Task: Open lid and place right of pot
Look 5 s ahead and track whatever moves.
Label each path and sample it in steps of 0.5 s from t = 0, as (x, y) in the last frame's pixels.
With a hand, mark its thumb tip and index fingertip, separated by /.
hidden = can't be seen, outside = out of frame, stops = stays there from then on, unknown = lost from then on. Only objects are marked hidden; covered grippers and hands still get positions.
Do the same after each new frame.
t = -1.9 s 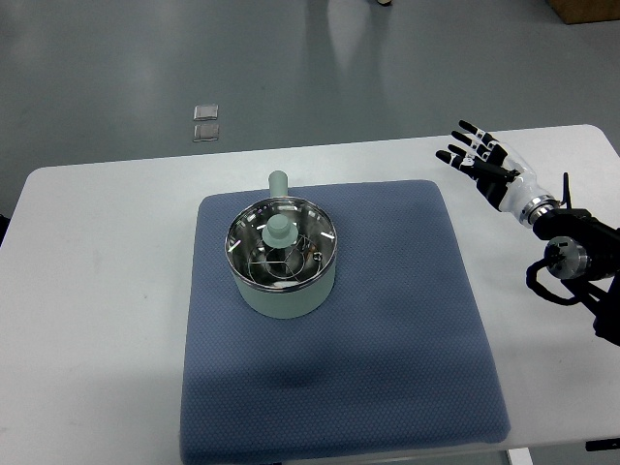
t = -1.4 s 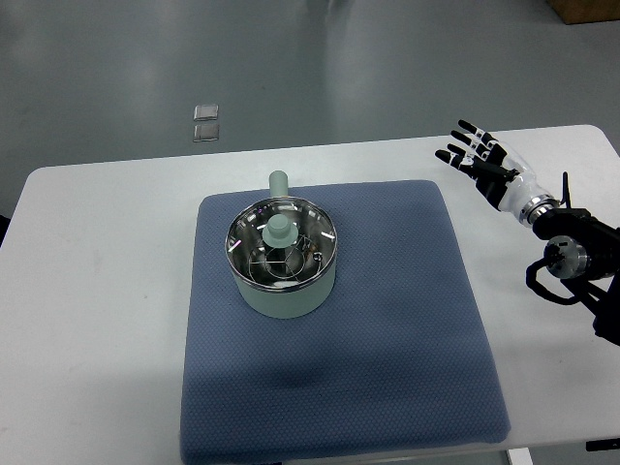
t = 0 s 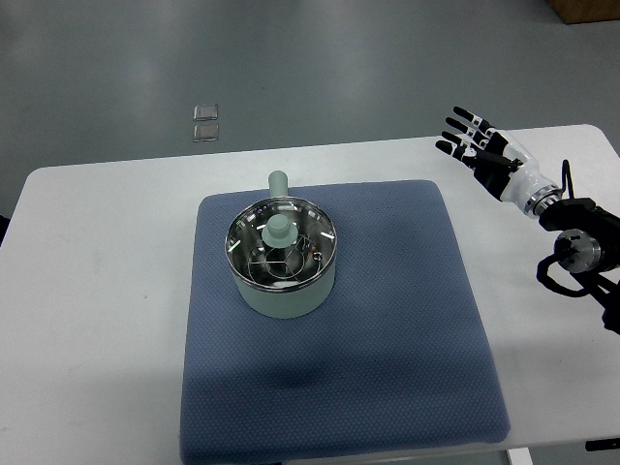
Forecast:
white and black robot hand: (463, 159)/(437, 144) (427, 140)/(424, 112) (382, 156)/(358, 118) (332, 194)/(258, 149) (304, 212)/(222, 186) (295, 221)/(229, 206) (303, 226)/(245, 215) (302, 230)/(253, 220) (301, 231)/(254, 223) (297, 232)/(257, 226) (294, 233)/(260, 230)

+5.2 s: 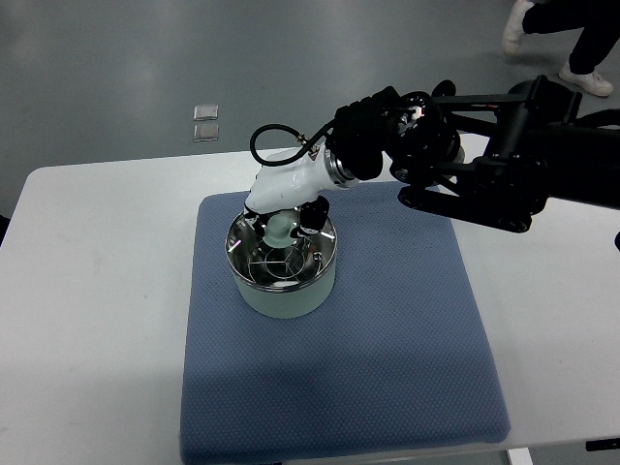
glass lid with green knob: (281, 242) (281, 242) (282, 241) (283, 241) (305, 219) (326, 196) (358, 210) (396, 249) (400, 259) stops
white and black robot hand: (293, 233)/(261, 232) (294, 230)/(264, 229) (293, 230)/(266, 230) (293, 229)/(267, 230) (315, 205)/(289, 205) (338, 181)/(311, 181) (369, 197)/(344, 194) (407, 240)/(384, 233) (409, 236)/(392, 226) (401, 198)/(402, 184) (393, 160)/(412, 142)

